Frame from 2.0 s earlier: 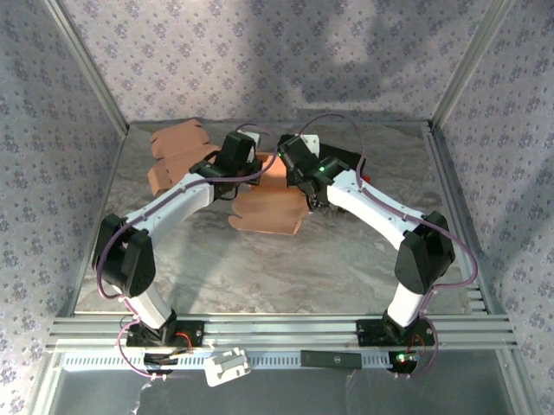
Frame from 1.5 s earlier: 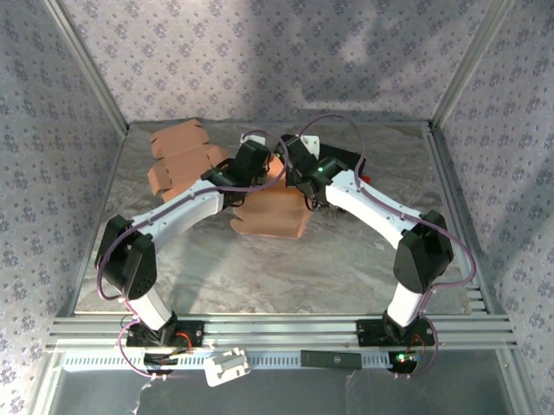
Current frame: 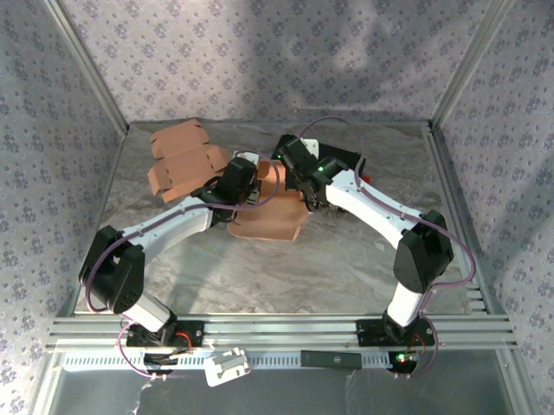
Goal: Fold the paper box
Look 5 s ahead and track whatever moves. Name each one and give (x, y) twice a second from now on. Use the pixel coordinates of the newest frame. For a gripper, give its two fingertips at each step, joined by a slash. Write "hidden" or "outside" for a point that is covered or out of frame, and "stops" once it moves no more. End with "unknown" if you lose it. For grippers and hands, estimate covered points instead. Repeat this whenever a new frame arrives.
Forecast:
brown cardboard box: (269, 201) (273, 200) (274, 199) (273, 200) (269, 197) (273, 201) (273, 198) (272, 198) (271, 197) (257, 202) (256, 214)
robot's left gripper: (248, 182)/(250, 182) (238, 183)/(261, 187) (237, 181)/(258, 184) (244, 186)/(255, 189) (252, 179)/(253, 179) (237, 181)/(258, 184) (230, 182)/(250, 176) (239, 228)/(256, 221) (252, 222)/(253, 221) (247, 207)/(247, 207) (245, 204)/(245, 204)
robot's right gripper: (303, 176)/(304, 176) (305, 175)/(306, 175) (307, 175)/(307, 175) (306, 175)/(306, 175) (305, 175)/(305, 175) (306, 182)/(307, 182) (310, 189)/(310, 189) (312, 197)/(312, 197) (310, 200)/(310, 200) (297, 198)/(310, 211) (298, 181)/(319, 195)

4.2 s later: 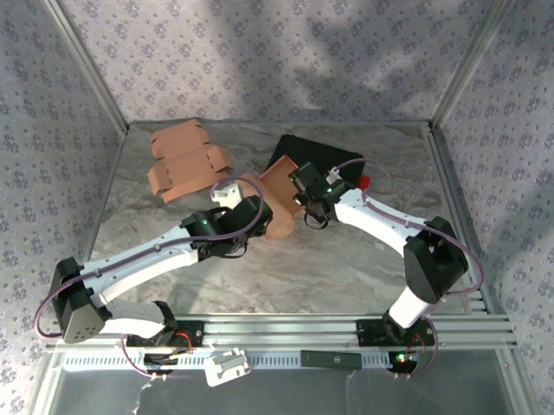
brown cardboard box: (271, 197) (248, 206) (262, 219) (267, 229) (272, 234) (275, 230) (274, 228) (275, 213) stops
robot's left gripper: (251, 218)/(251, 218) (242, 205)/(242, 205) (247, 207)/(247, 207) (259, 216)/(259, 216) (262, 209)/(262, 209) (265, 207)/(265, 207) (266, 205)/(266, 205) (225, 199)/(240, 202) (248, 232)/(261, 232) (256, 237)/(262, 237) (260, 239)/(260, 239)
robot's right gripper: (310, 202)/(310, 203) (289, 194)/(310, 210) (309, 184)/(330, 195) (314, 194)/(334, 201) (317, 207)/(333, 212) (300, 227)/(314, 225) (302, 231)/(307, 230) (307, 225)/(307, 224) (307, 224)/(307, 224) (305, 227)/(306, 227) (306, 230)/(307, 230)

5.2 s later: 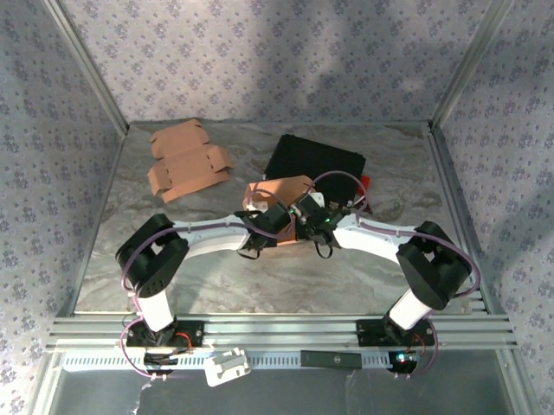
robot's left gripper: (259, 237)/(260, 237) (252, 236)/(271, 239) (256, 227)/(272, 228) (244, 216)/(264, 216) (219, 211)/(237, 212) (229, 205)/(244, 208) (237, 203)/(249, 207) (240, 206)/(247, 208) (244, 206)/(244, 206) stops
robot's right gripper: (306, 228)/(307, 228) (306, 228)/(307, 228) (308, 234)/(308, 234) (300, 233)/(306, 233) (296, 224)/(312, 224) (306, 204)/(321, 199) (302, 198)/(313, 193) (303, 198)/(309, 195) (300, 200)/(305, 197) (299, 197)/(306, 194) (303, 192)/(316, 186)

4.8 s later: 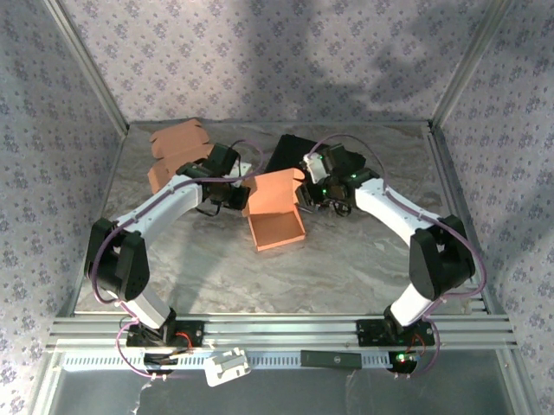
brown cardboard box: (274, 208) (275, 207) (275, 210) (274, 211) (269, 203) (261, 201) (257, 210) (256, 220) (256, 227) (258, 233) (260, 237)
robot's left gripper: (243, 203)/(243, 203) (244, 200)/(245, 200) (244, 199)/(245, 199) (244, 199)/(244, 199) (243, 192)/(243, 192) (235, 191)/(235, 191) (232, 204)/(232, 204) (232, 212)/(233, 212) (233, 222)/(233, 222) (236, 229)/(236, 229) (235, 230)/(235, 230)
robot's right gripper: (300, 195)/(312, 190) (297, 190)/(309, 183) (298, 189)/(305, 184) (299, 198)/(305, 195) (295, 192)/(295, 192) (282, 188)/(282, 188) (278, 197)/(278, 197) (277, 203)/(277, 203) (277, 212)/(279, 211) (273, 222)/(284, 219) (267, 228)/(284, 223)

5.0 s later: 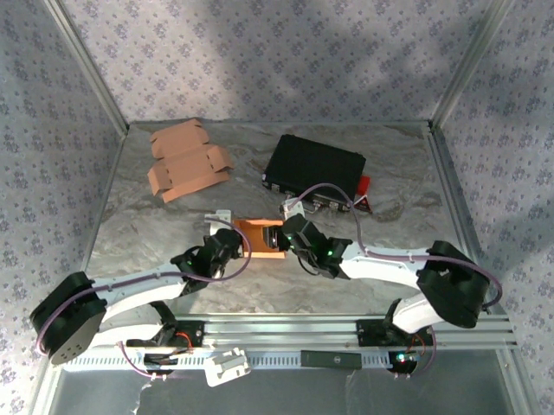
brown cardboard box: (260, 237) (262, 234) (264, 237) (265, 234) (266, 231) (266, 227) (267, 227) stops
robot's left gripper: (235, 230)/(235, 230) (235, 230)/(235, 230) (238, 231)/(238, 231) (239, 232)/(239, 232) (233, 234)/(246, 234) (226, 226)/(242, 224) (226, 236)/(239, 232) (236, 235)/(245, 232) (238, 235)/(245, 232) (242, 234)/(246, 232) (239, 234)/(241, 233)
robot's right gripper: (267, 228)/(284, 223) (266, 250)/(282, 247) (269, 226)/(278, 240) (266, 218)/(269, 230) (267, 226)/(267, 226) (270, 233)/(270, 233) (274, 242)/(274, 242) (275, 245)/(279, 253) (300, 207)/(316, 216) (287, 221)/(302, 226) (277, 221)/(291, 225)

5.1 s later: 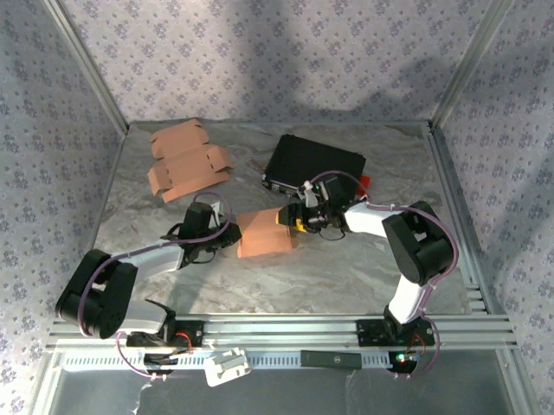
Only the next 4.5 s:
brown cardboard box: (264, 232) (263, 230) (255, 228) (251, 227) (249, 225) (244, 222) (249, 220) (255, 217) (256, 218) (259, 220)
robot's left gripper: (238, 234)/(240, 233) (237, 232)/(238, 232) (230, 232)/(231, 232) (226, 229)/(226, 229) (224, 229)/(224, 229) (221, 229)/(221, 229) (210, 237)/(224, 225) (223, 231)/(227, 210) (236, 230)/(236, 211) (240, 226)/(240, 214)
robot's right gripper: (277, 221)/(290, 226) (275, 226)/(288, 231) (270, 221)/(279, 227) (267, 222)/(276, 228) (269, 223)/(279, 229) (256, 218)/(265, 224) (260, 215)/(265, 222) (270, 214)/(272, 225) (272, 214)/(273, 226) (275, 214)/(276, 232)

